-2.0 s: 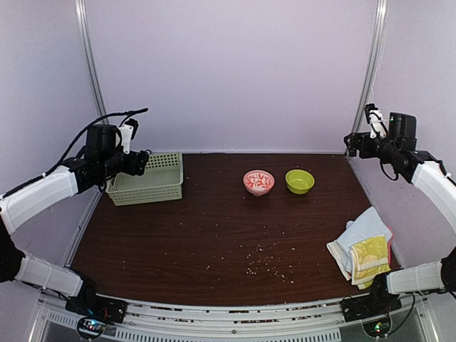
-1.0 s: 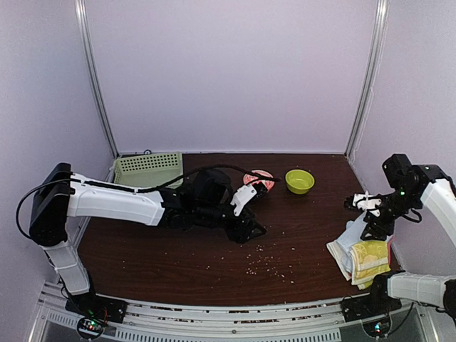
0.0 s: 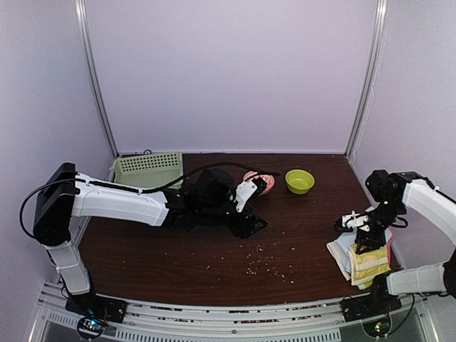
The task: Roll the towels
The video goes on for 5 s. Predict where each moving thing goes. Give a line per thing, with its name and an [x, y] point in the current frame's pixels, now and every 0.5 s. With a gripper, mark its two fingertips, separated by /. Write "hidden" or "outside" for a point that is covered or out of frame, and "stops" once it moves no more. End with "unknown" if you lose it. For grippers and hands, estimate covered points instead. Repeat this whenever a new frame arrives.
green and white crocodile towel: [365, 261] [356, 251] [316, 184] [296, 181] [263, 209] [247, 233] [249, 240] [249, 241] [249, 241] [246, 230] [225, 159]
light blue towel: [364, 238] [355, 236] [331, 222] [328, 214] stops
pink towel: [370, 250] [369, 249] [362, 246] stops
robot's left gripper: [254, 211]/[266, 224] [251, 210]/[264, 223] [246, 218]/[259, 230] [237, 225]/[251, 234] [168, 189]/[191, 192] [160, 196]/[182, 200] [177, 235]/[194, 242] [193, 242]/[207, 249] [222, 239]/[233, 244] [226, 236]/[226, 236] [176, 153]/[176, 153]
robot's right gripper: [357, 253]/[357, 241] [350, 229]/[349, 227] [328, 167]/[327, 165] [303, 149]/[303, 147] [240, 185]/[240, 184] [264, 226]/[266, 221] [275, 218]/[278, 208] [275, 235]/[278, 224] [257, 238]/[260, 228] [257, 222]/[258, 220] [268, 147]/[269, 145]

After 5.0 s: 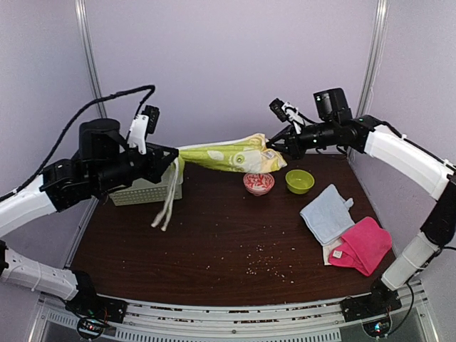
green and white crocodile towel: [224, 158] [191, 266] [188, 276] [188, 276] [188, 275] [186, 273] [180, 265] [179, 265] [180, 258] [208, 228] [213, 216]
light blue towel: [327, 214] [329, 216] [336, 214] [341, 213] stops
robot's left gripper: [176, 153]/[176, 153] [173, 226]/[180, 232] [158, 228]/[171, 233] [131, 235]/[149, 236] [132, 253]/[147, 252] [144, 248]/[144, 248] [141, 225]/[141, 225] [140, 225]/[140, 225] [139, 224]/[139, 224] [133, 219]/[133, 219] [109, 164]/[109, 164]
robot's right gripper: [268, 147]/[269, 145] [289, 219]/[292, 213] [308, 212]/[312, 208] [287, 217]/[290, 211] [254, 280]/[251, 270] [235, 293]/[230, 281] [229, 296]/[224, 283] [219, 301]/[214, 289] [214, 289]/[214, 287] [246, 189]/[246, 188] [303, 125]/[303, 124]

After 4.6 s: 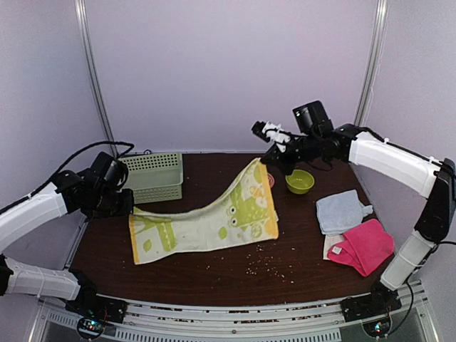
green and white crocodile towel: [214, 222] [213, 214] [218, 226] [221, 245] [219, 249] [219, 250] [219, 253] [222, 256] [227, 256] [228, 254] [228, 252]
robot's left gripper: [129, 205]/[129, 205] [112, 180]/[112, 180] [112, 180]/[112, 180] [133, 199]/[148, 195] [142, 233]/[142, 233] [148, 252]/[148, 252] [149, 272]/[149, 272] [141, 278]/[141, 278] [156, 236]/[156, 236] [158, 233]/[158, 233] [157, 227]/[157, 227]
robot's right gripper: [262, 160]/[262, 159] [306, 147]/[306, 146] [315, 183]/[315, 182] [298, 185]/[305, 180] [301, 222]/[304, 215] [292, 265]/[291, 258] [296, 274]/[295, 268] [307, 279]/[306, 273] [289, 228]/[291, 222] [286, 222]/[289, 218] [286, 216]/[290, 211]

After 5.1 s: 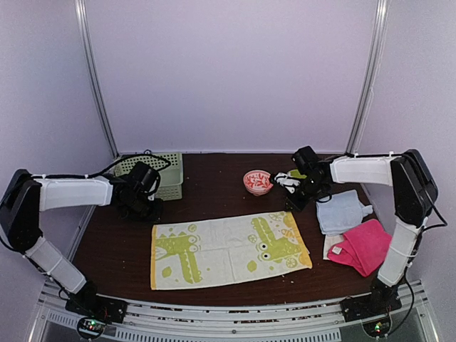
robot's left gripper: [155, 216]/[160, 216] [149, 201]/[166, 203] [149, 213]/[164, 216] [148, 215]/[163, 218] [148, 216]/[163, 219] [145, 217]/[163, 219] [150, 220]/[161, 221] [153, 223]/[159, 224] [155, 225]/[160, 225] stops
robot's right gripper: [285, 208]/[289, 203] [287, 193]/[295, 186] [288, 213]/[295, 208] [288, 213]/[294, 209] [283, 214]/[288, 209] stops

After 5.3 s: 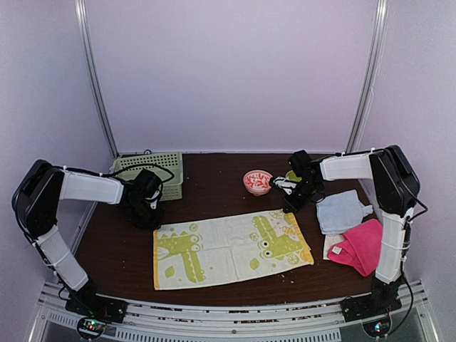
green and white crocodile towel: [231, 250] [231, 239] [230, 227] [232, 229] [233, 236] [234, 243] [236, 245] [238, 248] [240, 253] stops
robot's left gripper: [158, 227]/[158, 227] [157, 206]/[157, 206] [154, 208]/[154, 208] [156, 207]/[156, 207] [158, 220]/[158, 220] [159, 233]/[159, 233] [159, 238]/[159, 238] [159, 238]/[159, 238] [164, 252]/[164, 252] [153, 251]/[160, 252] [174, 238]/[174, 238]
robot's right gripper: [285, 211]/[286, 210] [292, 195]/[293, 194] [292, 188]/[293, 187] [294, 187]/[295, 186] [299, 204]/[300, 203] [304, 223]/[304, 221] [307, 226]/[307, 224] [310, 231]/[310, 230] [314, 245]/[314, 243] [328, 259]/[327, 250] [311, 236]/[312, 231]

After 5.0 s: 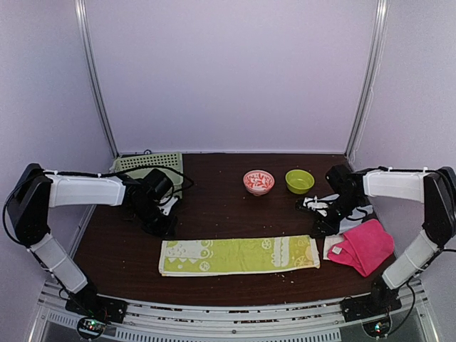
green and white crocodile towel: [239, 256] [239, 254] [237, 249] [236, 246] [231, 236] [227, 230] stops
robot's left gripper: [174, 238]/[174, 238] [171, 239]/[171, 239] [163, 231]/[163, 231] [169, 250]/[169, 250] [167, 237]/[167, 237] [161, 228]/[161, 228] [154, 208]/[163, 209] [149, 227]/[159, 228] [148, 231]/[159, 232] stops
robot's right gripper: [311, 236]/[312, 232] [307, 235]/[309, 231] [296, 218]/[299, 214] [299, 216]/[301, 212] [298, 220]/[300, 217] [290, 209]/[293, 206] [293, 204]/[299, 199] [293, 218]/[302, 213] [292, 219]/[300, 215] [289, 218]/[294, 216] [294, 214]/[295, 214]

